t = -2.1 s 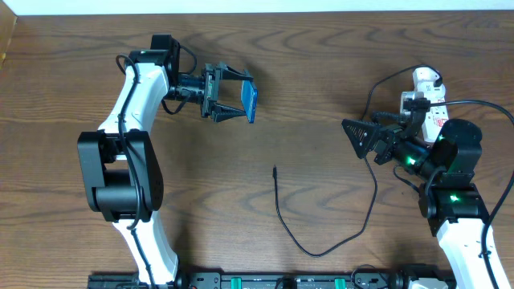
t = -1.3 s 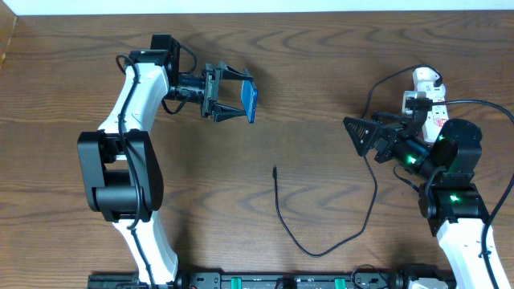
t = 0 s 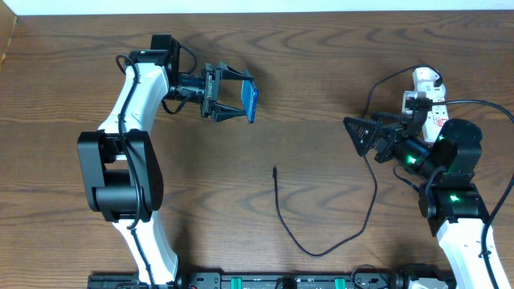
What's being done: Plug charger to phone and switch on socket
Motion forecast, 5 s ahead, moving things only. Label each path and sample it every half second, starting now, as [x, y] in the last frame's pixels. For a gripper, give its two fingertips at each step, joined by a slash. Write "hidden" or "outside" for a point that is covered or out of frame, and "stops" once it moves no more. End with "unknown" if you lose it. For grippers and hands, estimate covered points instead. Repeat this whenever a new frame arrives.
blue smartphone: [249, 100] [249, 100] [249, 100] [248, 99] [249, 98] [252, 97] [251, 91] [247, 85] [255, 89] [264, 94] [274, 98]
robot's left gripper: [247, 109]/[251, 80] [247, 109]/[251, 80] [247, 107]/[251, 79] [244, 107]/[250, 80] [242, 107]/[249, 80] [253, 103]/[261, 76] [248, 99]/[256, 71] [242, 92]/[251, 64] [249, 97]/[261, 71] [257, 102]/[270, 76] [268, 107]/[283, 81]
robot's right gripper: [345, 120]/[370, 115] [345, 120]/[370, 115] [345, 120]/[370, 115] [345, 120]/[370, 115] [345, 120]/[370, 115] [347, 114]/[371, 110] [348, 112]/[371, 110] [347, 106]/[368, 104] [337, 94]/[353, 95] [327, 94]/[342, 96] [305, 104]/[323, 105]

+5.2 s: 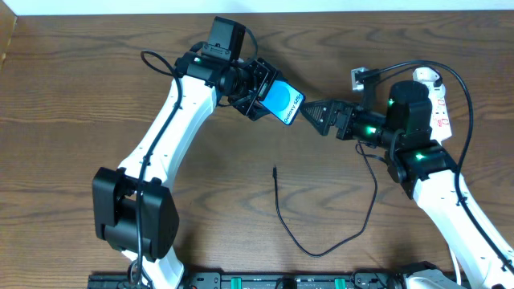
blue smartphone: [278, 99] [287, 102] [296, 106] [301, 109] [304, 110] [306, 111] [310, 105] [314, 95] [319, 78] [312, 77] [308, 75]
robot's left gripper: [269, 107]/[284, 80] [277, 108]/[293, 81] [285, 112]/[302, 86] [293, 113]/[310, 87] [298, 117]/[315, 90] [298, 117]/[315, 90] [298, 116]/[315, 89] [290, 111]/[310, 80] [278, 100]/[297, 66] [280, 85]/[297, 51] [274, 82]/[290, 47]
robot's right gripper: [301, 107]/[322, 109] [296, 110]/[319, 111] [295, 110]/[319, 112] [297, 110]/[315, 111] [298, 111]/[310, 111] [301, 109]/[306, 109] [305, 107]/[305, 107] [319, 100]/[319, 100] [322, 79]/[322, 79] [316, 82]/[315, 82] [312, 77]/[312, 77]

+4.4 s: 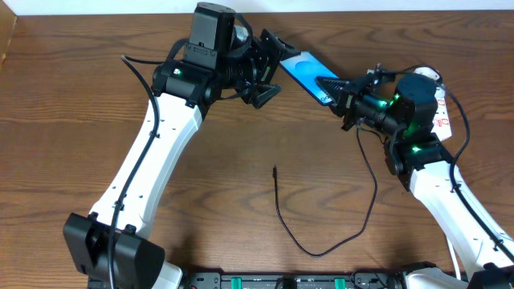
blue smartphone: [312, 78] [308, 75] [302, 78] [299, 81] [299, 81] [300, 81] [299, 83] [272, 81] [228, 76] [201, 74] [200, 75]
robot's left gripper: [280, 85]/[297, 51] [275, 82]/[292, 48] [271, 81]/[285, 44] [276, 81]/[289, 49] [281, 75]/[288, 56] [284, 65]/[285, 62] [283, 67]/[284, 66] [252, 54]/[252, 53] [206, 51]/[206, 50] [193, 53]/[193, 52] [194, 53]/[194, 52]
robot's right gripper: [316, 82]/[316, 82] [313, 78]/[313, 78] [303, 81]/[303, 81] [298, 83]/[298, 84] [298, 81]/[298, 81] [299, 81]/[299, 81] [304, 63]/[293, 97] [301, 66]/[294, 99] [296, 85]/[301, 108] [295, 95]/[318, 116] [273, 143]/[308, 153]

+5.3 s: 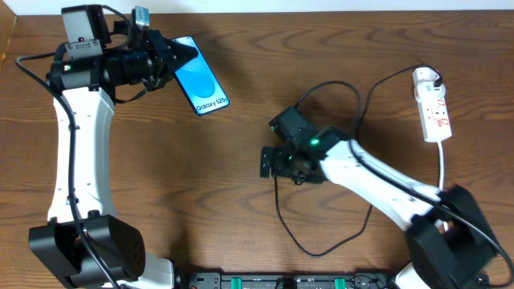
robot's right gripper: [263, 171]/[299, 175] [266, 179]/[301, 181] [271, 177]/[304, 179] [272, 181]/[305, 182] [274, 181]/[298, 182] [272, 180]/[298, 180] [271, 178]/[296, 179] [265, 177]/[302, 178] stops

